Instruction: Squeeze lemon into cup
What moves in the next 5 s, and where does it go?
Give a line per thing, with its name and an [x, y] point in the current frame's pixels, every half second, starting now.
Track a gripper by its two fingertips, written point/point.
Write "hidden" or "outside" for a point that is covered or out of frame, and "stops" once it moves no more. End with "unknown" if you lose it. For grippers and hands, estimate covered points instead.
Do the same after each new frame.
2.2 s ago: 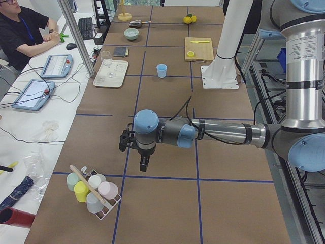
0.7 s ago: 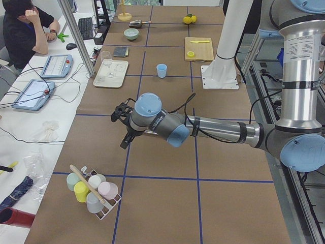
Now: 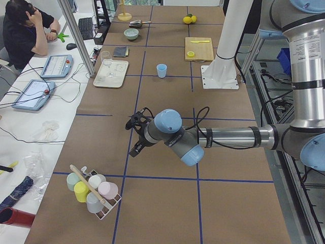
robot's left gripper: [132, 153]/[144, 139] [140, 166]/[150, 152] [147, 176]/[154, 160] [150, 180]/[156, 163] [149, 178]/[154, 161] stops
robot's right gripper: [159, 3]/[157, 0] [160, 22]/[158, 18] [167, 37]/[166, 33] [179, 47]/[177, 41] [188, 51]/[186, 45] [192, 52]/[189, 46] [193, 54]/[190, 48] [193, 56]/[190, 49] stops

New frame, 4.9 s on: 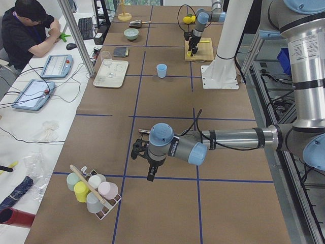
yellow lemon slice: [189, 53] [188, 52] [187, 52] [185, 49] [183, 47] [177, 48] [171, 49] [164, 55] [159, 60] [159, 62] hidden
robot's right gripper: [191, 56]/[189, 51] [191, 55]/[189, 51] [189, 54]/[187, 50] [187, 51]/[186, 47] [185, 49]/[183, 46] [183, 51]/[181, 47] [175, 52]/[174, 48] [165, 57]/[165, 53] [160, 65]/[160, 60] stops

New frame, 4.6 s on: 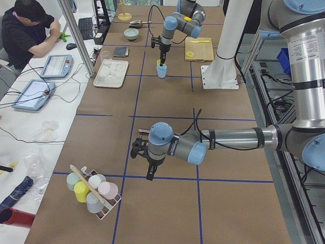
robot's left gripper: [150, 177]/[156, 160] [150, 177]/[156, 160] [148, 175]/[154, 158] [139, 163]/[147, 148] [135, 157]/[144, 143] [136, 145]/[141, 131] [139, 130]/[141, 120] [142, 132]/[143, 124] [141, 133]/[143, 126] [141, 134]/[143, 128] [142, 135]/[144, 128]
robot's right gripper: [161, 66]/[161, 61] [161, 66]/[161, 59] [158, 58]/[157, 51] [148, 33]/[145, 27] [151, 14]/[150, 9] [160, 4]/outside [164, 2]/outside stops

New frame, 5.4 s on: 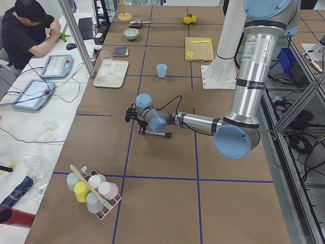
steel muddler with black tip: [155, 133] [153, 125] [151, 112] [148, 85] [152, 66] [156, 46] [158, 47] [159, 53] [160, 55] [160, 57] [160, 61]
robot's left gripper: [143, 134]/[145, 129] [144, 130]/[145, 127] [138, 107]/[141, 104] [135, 73]/[139, 71] [135, 51]/[140, 50] [151, 34]/[155, 33] [155, 38]/[159, 37] [156, 44]/[159, 43] [156, 47]/[160, 46] [156, 49]/[159, 47] [156, 53]/[159, 51]

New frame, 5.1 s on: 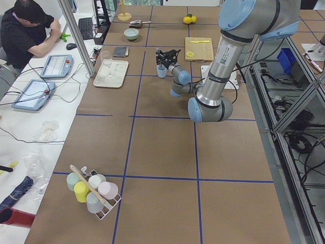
steel muddler with black tip: [160, 62] [160, 55] [161, 48] [160, 52] [154, 69] [150, 86] [151, 97] [151, 107] [151, 114] [151, 115] [151, 120]
robot's left gripper: [156, 53]/[160, 51] [157, 47]/[161, 45] [155, 39]/[159, 37] [152, 43]/[155, 40] [146, 64]/[148, 61] [137, 88]/[139, 85] [139, 108]/[140, 106] [139, 115]/[140, 113] [138, 111]/[139, 108] [139, 117]/[140, 114] [140, 123]/[141, 120]

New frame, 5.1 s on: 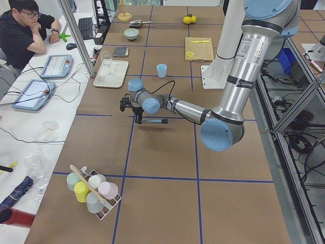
robot's left gripper: [140, 124]/[140, 121] [140, 126]/[141, 122] [141, 126]/[142, 123] [142, 126]/[143, 123] [141, 125]/[143, 118] [140, 119]/[143, 108] [132, 137]/[138, 125] [133, 163]/[140, 149] [139, 177]/[144, 160] [139, 177]/[145, 159] [138, 174]/[144, 156]

